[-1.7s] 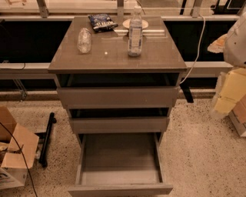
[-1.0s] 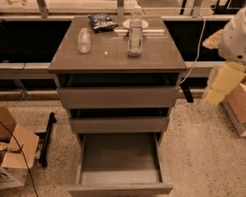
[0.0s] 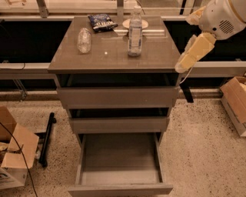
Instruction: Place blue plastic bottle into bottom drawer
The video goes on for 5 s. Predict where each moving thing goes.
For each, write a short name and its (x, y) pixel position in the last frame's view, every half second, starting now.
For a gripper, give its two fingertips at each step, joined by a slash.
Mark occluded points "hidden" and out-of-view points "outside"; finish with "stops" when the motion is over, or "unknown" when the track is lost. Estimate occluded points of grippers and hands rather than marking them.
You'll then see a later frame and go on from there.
clear plastic bottle with blue label and white cap: (135, 33) (135, 33) (135, 33) (135, 33) (135, 33) (135, 33) (135, 33) (136, 32) (140, 33) (145, 31) (149, 20)
robot gripper with yellow fingers: (178, 69)/(186, 19) (172, 66)/(184, 19) (165, 61)/(179, 19) (156, 57)/(174, 18) (141, 52)/(161, 18) (132, 48)/(149, 20) (128, 44)/(139, 25) (128, 40)/(133, 30) (133, 43)/(136, 32) (138, 43)/(140, 30) (140, 33)/(143, 18)

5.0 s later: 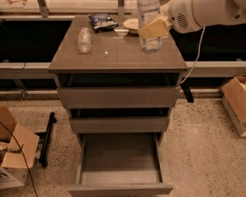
clear plastic bottle with blue label and white cap: (149, 20) (143, 35) (136, 50) (133, 69) (137, 88) (137, 102) (133, 112) (131, 119) (129, 124) (126, 130) (128, 138)
robot gripper with yellow fingers: (140, 33)/(143, 18) (134, 48)/(138, 34) (128, 63)/(133, 49) (125, 82)/(131, 68) (130, 101)/(135, 85) (131, 114)/(136, 98) (129, 123)/(132, 108) (128, 130)/(131, 114) (126, 134)/(128, 118) (124, 140)/(126, 124) (125, 146)/(128, 132)

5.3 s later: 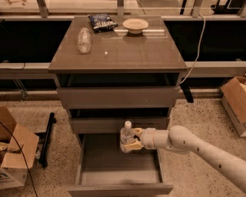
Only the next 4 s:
clear plastic bottle with blue label and white cap: (127, 138) (127, 144) (126, 147) (125, 150) (126, 154) (125, 157) (125, 159) (125, 161) (126, 164)
robot gripper with yellow fingers: (124, 147)/(127, 132) (123, 153)/(126, 139) (123, 156)/(125, 141) (123, 158)/(125, 143) (124, 162)/(125, 149) (122, 165)/(124, 152) (121, 167)/(124, 154) (121, 169)/(127, 152) (121, 170)/(130, 151)

